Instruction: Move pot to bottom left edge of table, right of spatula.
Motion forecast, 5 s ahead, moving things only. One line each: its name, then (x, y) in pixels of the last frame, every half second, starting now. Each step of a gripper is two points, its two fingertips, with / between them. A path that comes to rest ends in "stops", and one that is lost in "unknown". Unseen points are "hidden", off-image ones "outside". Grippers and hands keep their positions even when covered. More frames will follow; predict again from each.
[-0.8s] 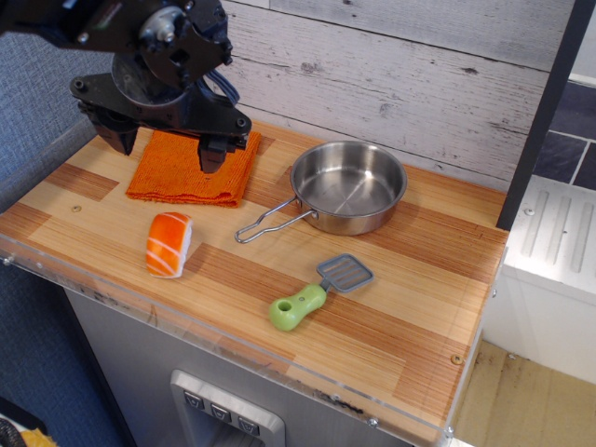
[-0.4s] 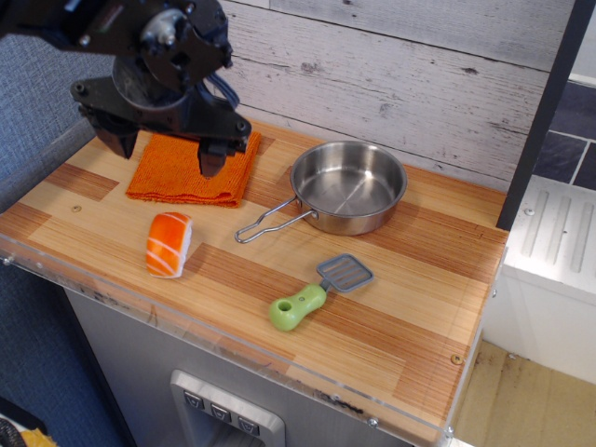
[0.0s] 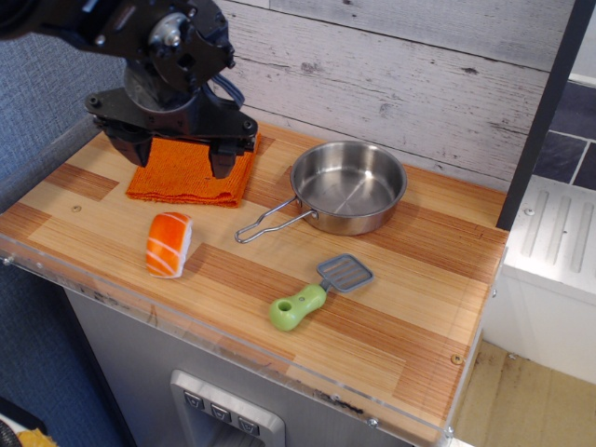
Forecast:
steel pot with wire handle: (344, 189) (344, 189) (344, 189) (344, 189) (343, 189) (345, 175) (365, 177) (401, 223) (409, 296) (380, 336) (379, 320)
black robot gripper: (143, 167)/(221, 179) (190, 167)/(261, 172) (245, 180)/(309, 173) (274, 194)/(326, 185) (288, 199)/(312, 193) (292, 185)/(304, 182) (307, 186)/(319, 183) (335, 228)/(347, 225) (336, 293)/(349, 290) (308, 331)/(323, 328) (310, 317)/(324, 314)

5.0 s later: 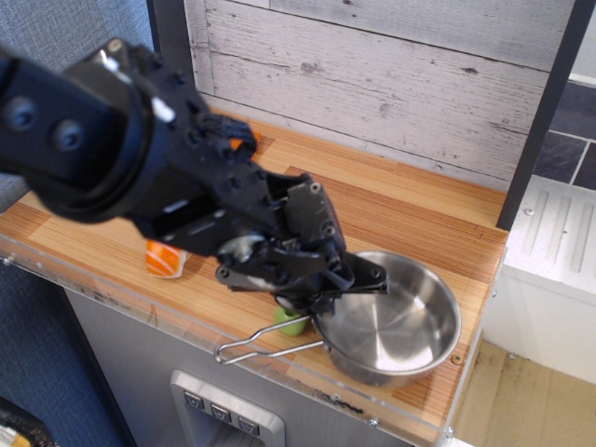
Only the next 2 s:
grey spatula with green handle: (319, 295) (312, 296) (304, 297) (299, 297) (297, 296)
black robot gripper: (310, 317)/(324, 314) (304, 316)/(336, 313) (297, 316)/(347, 313) (290, 279)/(358, 277) (284, 218)/(368, 218)

